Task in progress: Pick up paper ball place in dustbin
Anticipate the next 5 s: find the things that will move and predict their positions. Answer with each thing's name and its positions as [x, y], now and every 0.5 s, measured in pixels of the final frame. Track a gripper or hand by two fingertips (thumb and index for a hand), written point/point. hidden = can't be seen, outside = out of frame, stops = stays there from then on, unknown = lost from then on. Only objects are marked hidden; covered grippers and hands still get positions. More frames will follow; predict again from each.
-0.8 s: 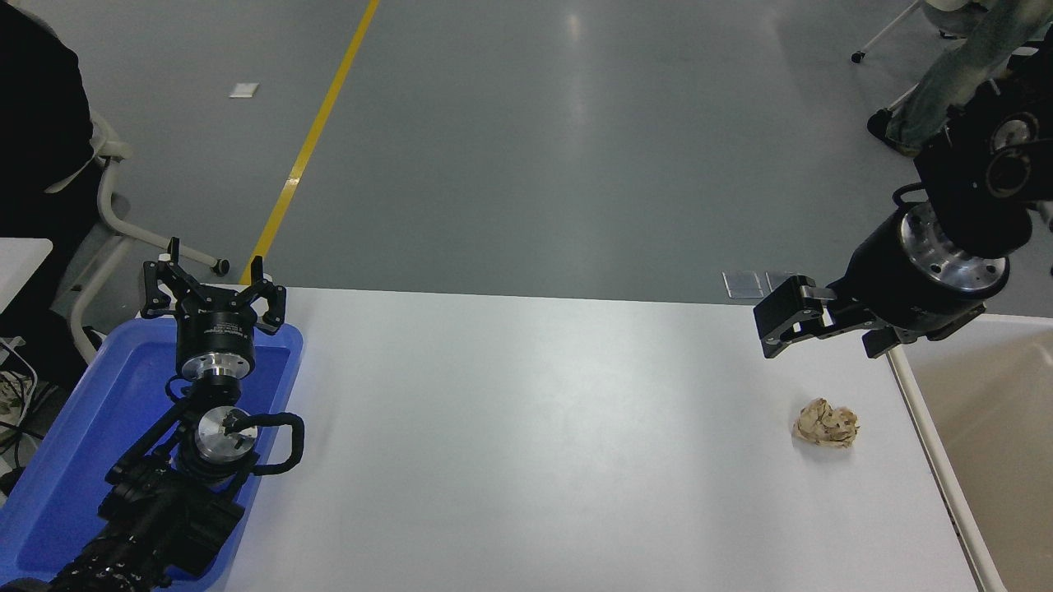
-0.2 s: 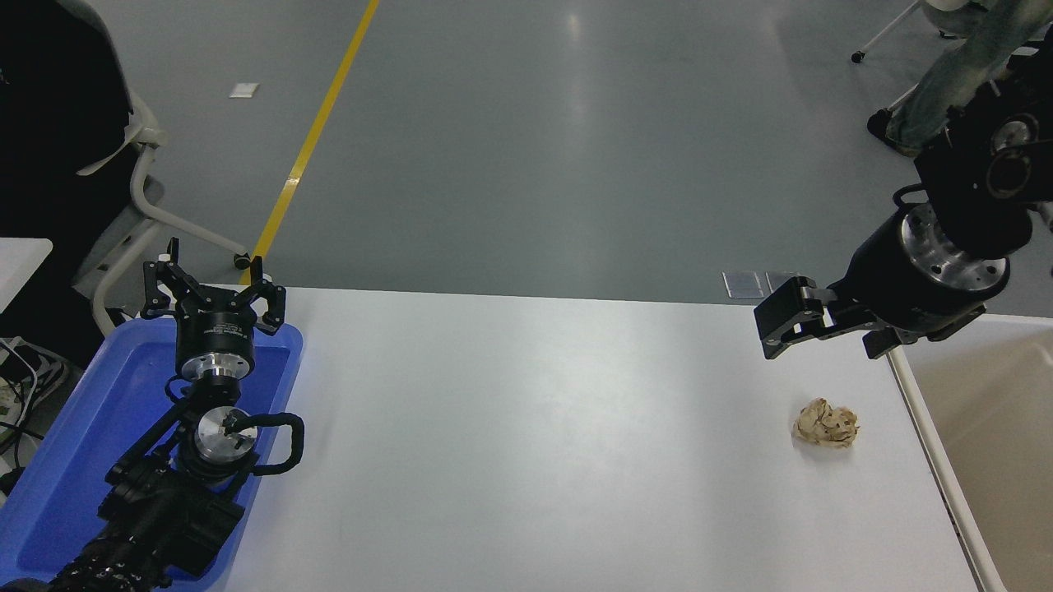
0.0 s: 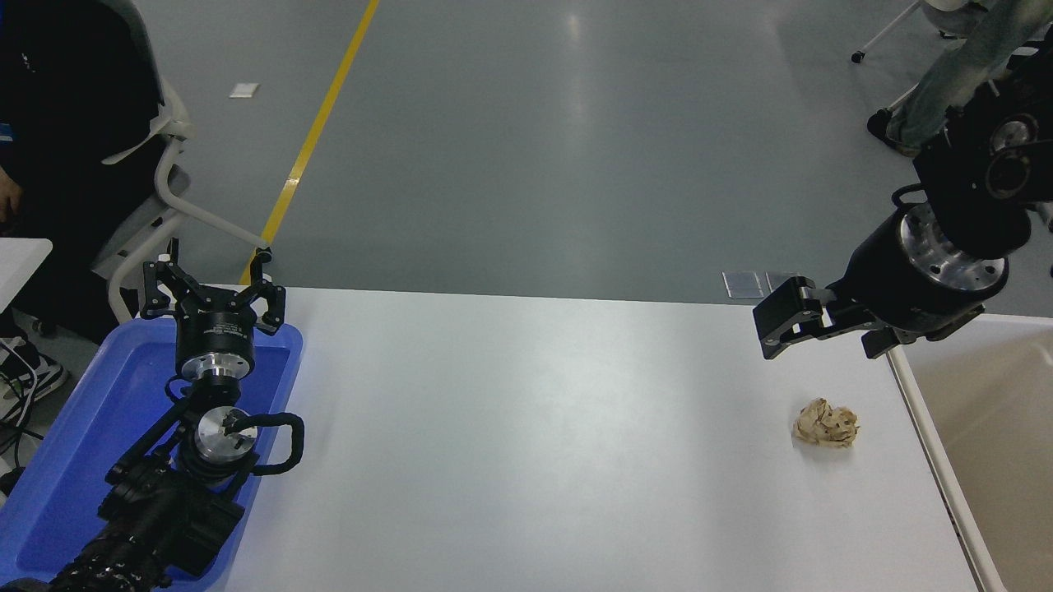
crumpled brown paper ball: [826, 424] [826, 424] [826, 424] [826, 424] [826, 424] [826, 424] [826, 424] [825, 424] [829, 413] [847, 372] [911, 289]
seated person's hand: [16, 207]/[5, 220] [41, 185]/[30, 198] [56, 169]/[47, 181] outside outside outside outside outside outside [43, 176]/[52, 193] [173, 150]/[180, 167]
robot's right gripper: [773, 348]/[867, 348] [759, 347]/[849, 348] [738, 337]/[815, 340] [747, 344]/[815, 345] [780, 371]/[847, 370] [797, 390]/[863, 394] [811, 409]/[877, 415] [821, 422]/[839, 424] [828, 424]/[828, 424] [841, 353]/[841, 353] [914, 261]/[914, 261]

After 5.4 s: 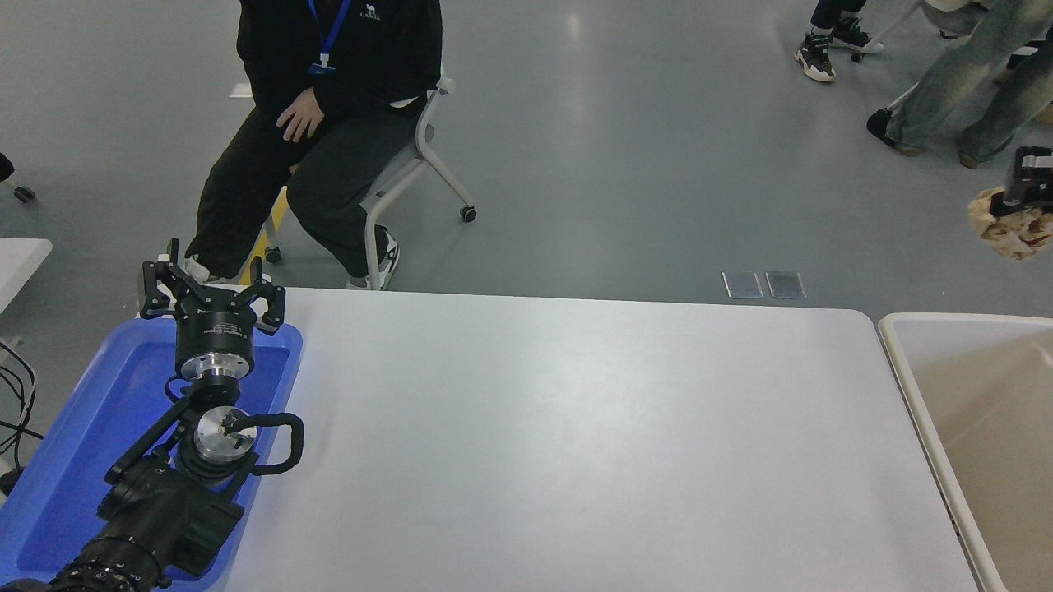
crumpled brown paper ball: [1010, 224] hidden hidden [1050, 416] [1028, 457] hidden hidden hidden hidden hidden hidden
seated person's hand: [280, 122]/[286, 138] [355, 100]/[361, 114] [420, 78]/[413, 94] [442, 60]/[435, 76] [480, 56]/[480, 69] [506, 59]/[509, 70] [555, 74]/[558, 86] [608, 94]/[611, 108] [661, 115]/[663, 130] [670, 130]/[670, 149] [657, 144]/[662, 161]
robot's right gripper: [1007, 207]/[1007, 207] outside outside outside [1049, 443]/[1040, 472] outside/[1038, 476] [1048, 338]/[1020, 399] [954, 239]/[911, 295] [839, 186]/[791, 239] [763, 204]/[712, 250] [755, 228]/[701, 269]

